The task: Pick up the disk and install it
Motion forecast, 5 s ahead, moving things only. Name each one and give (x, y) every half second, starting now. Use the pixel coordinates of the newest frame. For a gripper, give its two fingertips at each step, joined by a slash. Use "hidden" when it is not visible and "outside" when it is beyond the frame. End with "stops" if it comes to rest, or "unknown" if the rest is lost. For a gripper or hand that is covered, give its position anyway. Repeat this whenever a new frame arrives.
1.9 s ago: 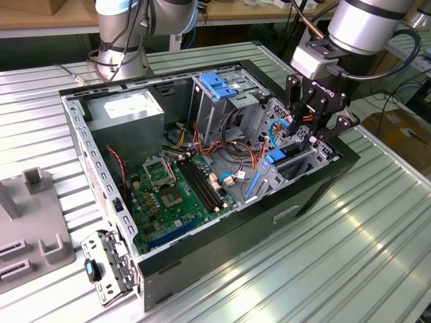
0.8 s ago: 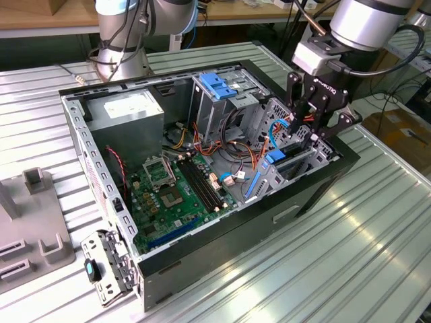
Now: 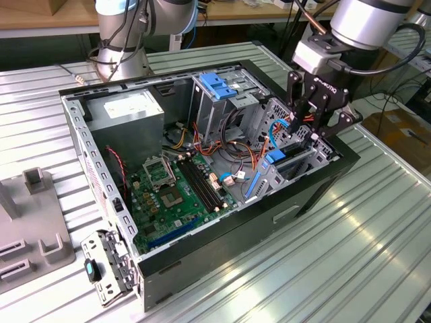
gripper: (294, 131)/(307, 143) (293, 130)/(306, 142) (291, 128)/(303, 140) (291, 128)/(303, 139) (290, 125)/(303, 137) (292, 124)/(304, 136) (291, 122)/(303, 133) (290, 117)/(303, 128) (293, 113)/(305, 124) stops

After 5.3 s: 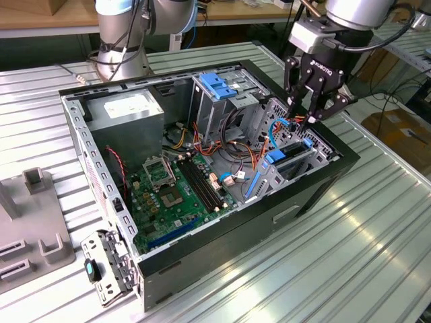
gripper: (292, 117)/(304, 128) (290, 121)/(302, 132) (290, 122)/(302, 133) (290, 122)/(302, 133) (290, 122)/(302, 133) (291, 124)/(301, 132) (293, 125)/(299, 131) (295, 127)/(297, 129) stops

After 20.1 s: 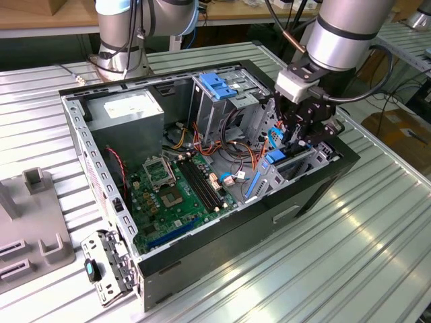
gripper: (288, 141)/(295, 147) (286, 139)/(298, 149) (287, 136)/(300, 147) (289, 132)/(302, 143) (290, 131)/(303, 142) stops

